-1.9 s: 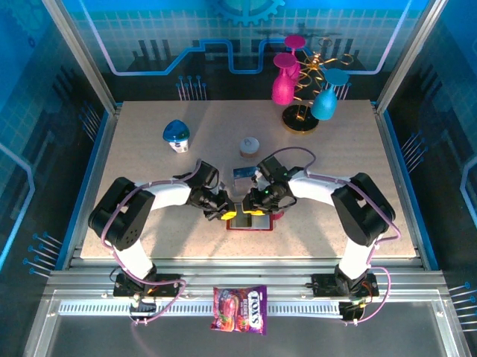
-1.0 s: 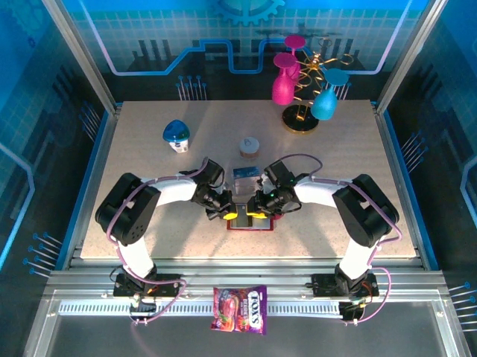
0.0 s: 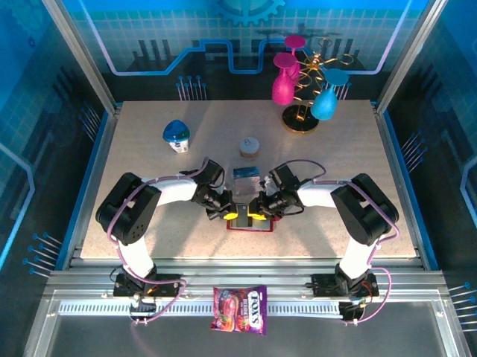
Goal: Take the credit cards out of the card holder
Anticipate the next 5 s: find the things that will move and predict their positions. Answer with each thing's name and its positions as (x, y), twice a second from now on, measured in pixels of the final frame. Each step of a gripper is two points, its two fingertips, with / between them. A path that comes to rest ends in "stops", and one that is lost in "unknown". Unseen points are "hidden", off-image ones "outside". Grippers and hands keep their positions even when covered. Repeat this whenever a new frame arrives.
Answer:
black credit card: (244, 215) (245, 215) (250, 215) (257, 216) (257, 217) (255, 217) (255, 215) (256, 210) (257, 197) (260, 182) (257, 167)
robot's left gripper: (236, 216)/(236, 216) (236, 216)/(236, 216) (236, 216)/(236, 216) (236, 216)/(236, 216) (236, 217)/(236, 216) (236, 216)/(237, 216) (236, 216)/(237, 216) (236, 216)/(237, 216) (235, 218)/(235, 217) (233, 213)/(236, 211) (227, 202)/(229, 201)
robot's right gripper: (248, 214)/(252, 216) (251, 214)/(252, 215) (256, 214)/(257, 214) (265, 213)/(266, 214) (264, 215)/(266, 216) (260, 215)/(262, 216) (259, 214)/(261, 215) (260, 211)/(262, 212) (262, 198)/(262, 198) (264, 184)/(264, 183) (261, 165)/(261, 165)

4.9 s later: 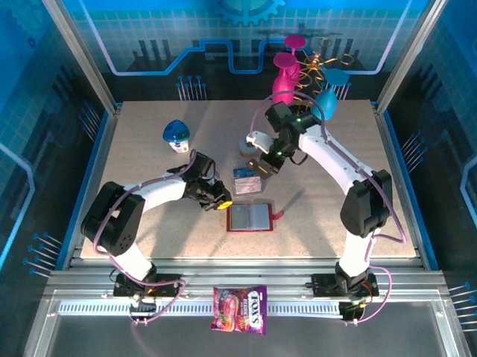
black credit card: (259, 169) (251, 158) (246, 159) (241, 158) (239, 161) (245, 162) (250, 164) (249, 166) stops
robot's left gripper: (229, 204)/(231, 203) (221, 195)/(223, 193) (218, 195)/(219, 193) stops
robot's right gripper: (263, 168)/(263, 168) (254, 157)/(254, 156) (248, 158)/(248, 158) (244, 157)/(244, 156) (242, 159)/(242, 159) (247, 160)/(247, 160) (252, 164)/(252, 163) (252, 164)/(252, 159) (254, 169)/(255, 161) (254, 167)/(255, 159) (251, 169)/(254, 151)

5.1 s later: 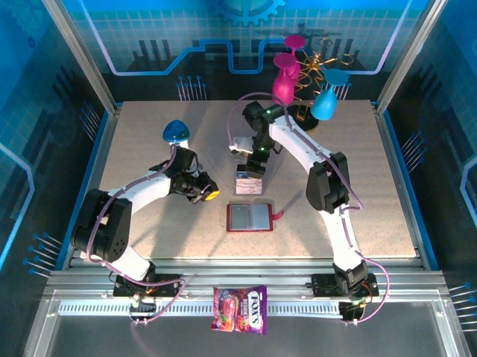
black credit card: (248, 168) (248, 168) (248, 166) (248, 166) (248, 165) (247, 165) (246, 160) stops
robot's right gripper: (252, 176)/(255, 156) (253, 175)/(256, 155) (252, 165)/(256, 144) (249, 158)/(254, 137) (247, 166)/(251, 145) (248, 167)/(252, 146) (247, 158)/(252, 137) (242, 147)/(249, 127) (240, 151)/(247, 131) (242, 150)/(249, 130) (258, 145)/(269, 130)

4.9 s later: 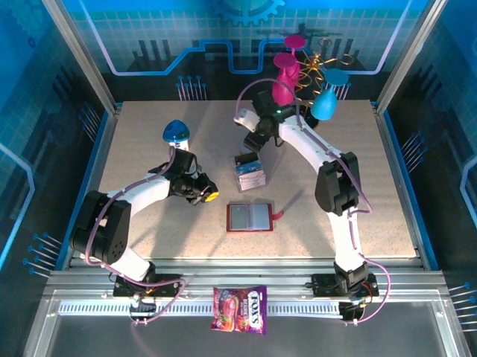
robot's left gripper: (216, 195)/(218, 193) (217, 196)/(219, 195) (222, 196)/(224, 194) (226, 198)/(227, 197) (232, 205)/(232, 205) (228, 217)/(228, 217) (228, 217)/(229, 217) (229, 217)/(229, 217) (232, 215)/(235, 213) stops
robot's right gripper: (250, 145)/(260, 128) (268, 166)/(281, 155) (266, 178)/(279, 168) (260, 179)/(272, 171) (245, 193)/(249, 191) (238, 210)/(239, 210) (234, 216)/(243, 217) (237, 217)/(247, 218) (240, 215)/(248, 218) stops

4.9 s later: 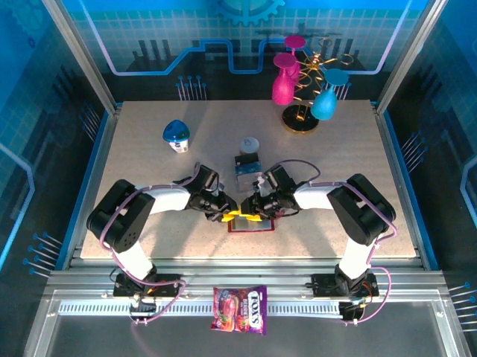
robot's left gripper: (234, 217)/(238, 213) (236, 215)/(239, 213) (244, 208)/(248, 204) (258, 208)/(263, 204) (262, 212)/(268, 207) (251, 207)/(257, 202) (238, 213)/(240, 211) (237, 216)/(238, 215) (234, 218)/(236, 217) stops
robot's right gripper: (240, 214)/(247, 218) (241, 214)/(248, 217) (250, 201)/(269, 208) (280, 189)/(298, 197) (282, 193)/(297, 201) (261, 207)/(272, 213) (247, 211)/(252, 214) (244, 212)/(248, 214) stops

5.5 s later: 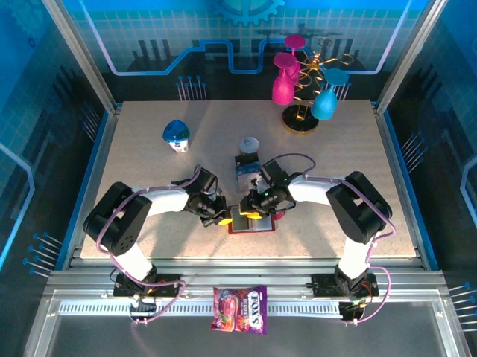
black credit card: (241, 218) (241, 218) (241, 218) (241, 218) (243, 218) (245, 218) (246, 217) (246, 217) (247, 217) (253, 216) (259, 215)
robot's right gripper: (241, 213)/(248, 216) (243, 214)/(250, 217) (245, 212)/(251, 214) (242, 218)/(248, 221) (244, 219)/(251, 221) (246, 217)/(253, 219) (251, 217)/(257, 220) (250, 217)/(255, 219) (252, 218)/(254, 219) (259, 216)/(260, 216) (265, 214)/(266, 215)

